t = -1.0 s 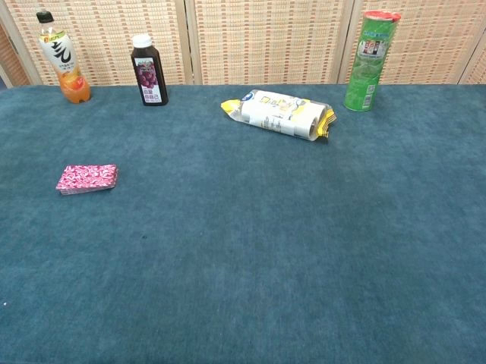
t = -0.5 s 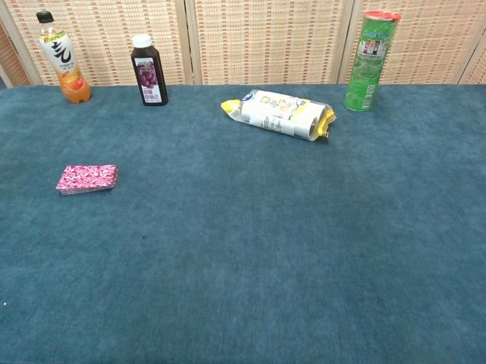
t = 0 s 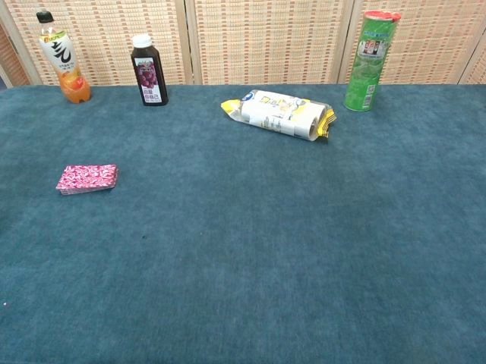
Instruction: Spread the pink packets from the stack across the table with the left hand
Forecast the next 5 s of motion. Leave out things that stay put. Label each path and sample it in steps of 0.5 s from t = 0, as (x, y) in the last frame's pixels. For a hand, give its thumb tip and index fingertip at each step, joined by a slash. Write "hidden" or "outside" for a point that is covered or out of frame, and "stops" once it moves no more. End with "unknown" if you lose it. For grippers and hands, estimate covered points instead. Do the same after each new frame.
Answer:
pink patterned packet stack: (87, 177) (87, 177) (87, 177) (87, 177) (87, 177) (89, 176) (79, 171) (22, 188) (5, 206) (12, 212) (12, 212)
left robot hand: outside (16, 186)/(35, 142) (54, 191)/(62, 150) (78, 194)/(84, 155) (82, 196)/(89, 161) (82, 195)/(89, 165) (72, 189)/(79, 159) (14, 207)/(21, 172) (1, 222)/(5, 184) (20, 211)/(31, 165) (81, 196)/(89, 158)

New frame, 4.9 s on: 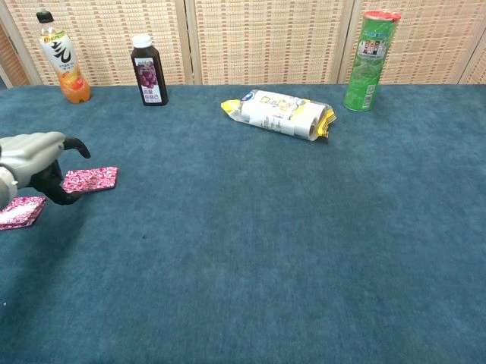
pink patterned packet stack: (90, 180) (90, 180) (91, 179) (92, 178) (91, 180) (90, 180) (67, 185) (7, 202) (3, 268) stops
left robot hand: (80, 195)/(88, 156) (87, 202)/(94, 167) (93, 197)/(100, 165) (95, 195)/(102, 165) (95, 196)/(102, 169) (92, 196)/(101, 169) (81, 200)/(89, 171) (5, 224)/(19, 189) outside outside outside

